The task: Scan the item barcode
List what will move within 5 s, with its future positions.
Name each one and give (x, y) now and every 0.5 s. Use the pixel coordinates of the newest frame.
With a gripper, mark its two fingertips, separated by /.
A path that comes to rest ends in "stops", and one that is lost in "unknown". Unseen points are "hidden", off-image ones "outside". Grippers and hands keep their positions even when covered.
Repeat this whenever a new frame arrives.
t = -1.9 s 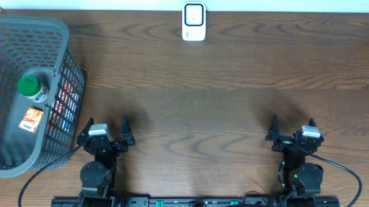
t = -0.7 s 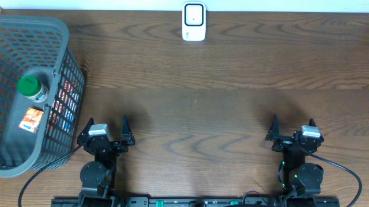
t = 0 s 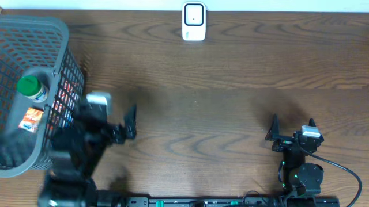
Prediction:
robot's left gripper: (100, 101)/(134, 105) (51, 69)/(95, 63) outside/(1, 67) (6, 98)/(23, 71) (17, 100)/(32, 76) (16, 98)/(32, 75) (8, 95)/(24, 70) (22, 90)/(38, 67) (20, 93)/(38, 70) (13, 96)/(32, 73) (22, 101)/(40, 80)

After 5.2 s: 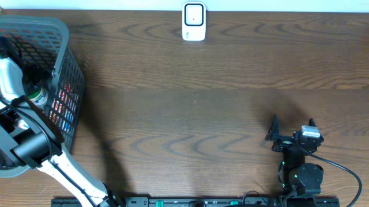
white jar with green lid: (35, 93) (33, 91) (32, 90) (82, 82) (132, 75) hidden hidden hidden hidden (202, 99) (202, 99)
robot's left gripper: (25, 103)/(44, 82) (30, 100)/(42, 86) (21, 96)/(34, 81) (10, 65)/(25, 45) (119, 67)/(139, 59) (161, 88)/(179, 82) (182, 111)/(195, 100) (195, 110)/(204, 91) (195, 111)/(207, 90) (182, 89)/(208, 73) (76, 81)/(106, 57)

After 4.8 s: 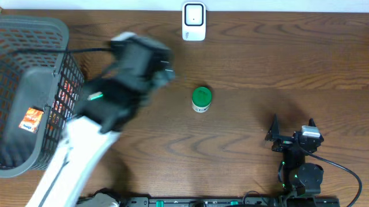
robot's left gripper: (128, 78)/(159, 62) (13, 105)/(38, 70) outside/(9, 85) outside/(14, 99) (6, 127)/(22, 101) (15, 128)/(30, 104) (21, 129)/(35, 106) (27, 130)/(40, 107) (27, 130)/(40, 107) stops

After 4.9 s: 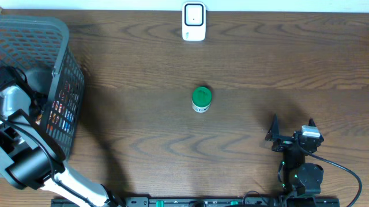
small orange packet: (31, 120) hidden hidden hidden (107, 82) (122, 89) (140, 98) (159, 106) (163, 108) stops
robot's left gripper: (29, 132)/(42, 108) (34, 126)/(42, 110) (38, 130)/(47, 114) outside/(8, 82) (84, 91)/(97, 76) (143, 99)/(162, 93) (151, 109)/(173, 104) (119, 71)/(151, 62) outside/(16, 73) (22, 119)/(36, 89) (31, 123)/(49, 97)

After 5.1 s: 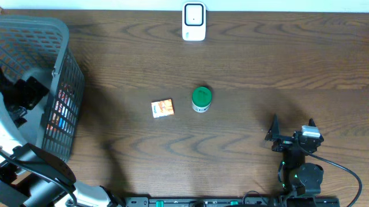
white and green box: (63, 112) (63, 112) (63, 112) (64, 113) (63, 114) (62, 115) (63, 114) (66, 114) (70, 115) (70, 116) (59, 121)
red Top chocolate bar: (59, 106) (59, 106) (59, 106) (60, 107) (60, 108) (61, 109) (60, 108) (61, 106) (64, 107) (65, 109) (43, 130)
robot's left gripper: (28, 120)/(49, 96) (29, 116)/(58, 106) (27, 111)/(58, 108) (42, 107)/(69, 106) (55, 115)/(78, 113) (60, 113)/(74, 112) (53, 109)/(70, 106) (32, 96)/(61, 93) (52, 103)/(76, 100) (53, 103)/(78, 97) (30, 118)/(56, 105)

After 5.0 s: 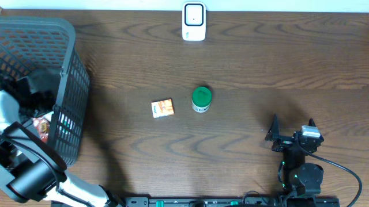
white and green box: (59, 121) (56, 124) (56, 124) (56, 124) (54, 123) (44, 114) (33, 106) (88, 103) (160, 102) (180, 111) (184, 113)
red Top chocolate bar: (43, 130) (35, 131) hidden hidden hidden hidden (28, 128) stops
robot's left gripper: (30, 118)/(56, 105) (31, 117)/(57, 103) (37, 124)/(55, 101) (49, 139)/(64, 115) (51, 134)/(59, 120) (53, 136)/(60, 123) (2, 106)/(11, 88) (93, 84)/(106, 75) (155, 96)/(169, 93) (176, 107)/(196, 106) (137, 72)/(171, 70)

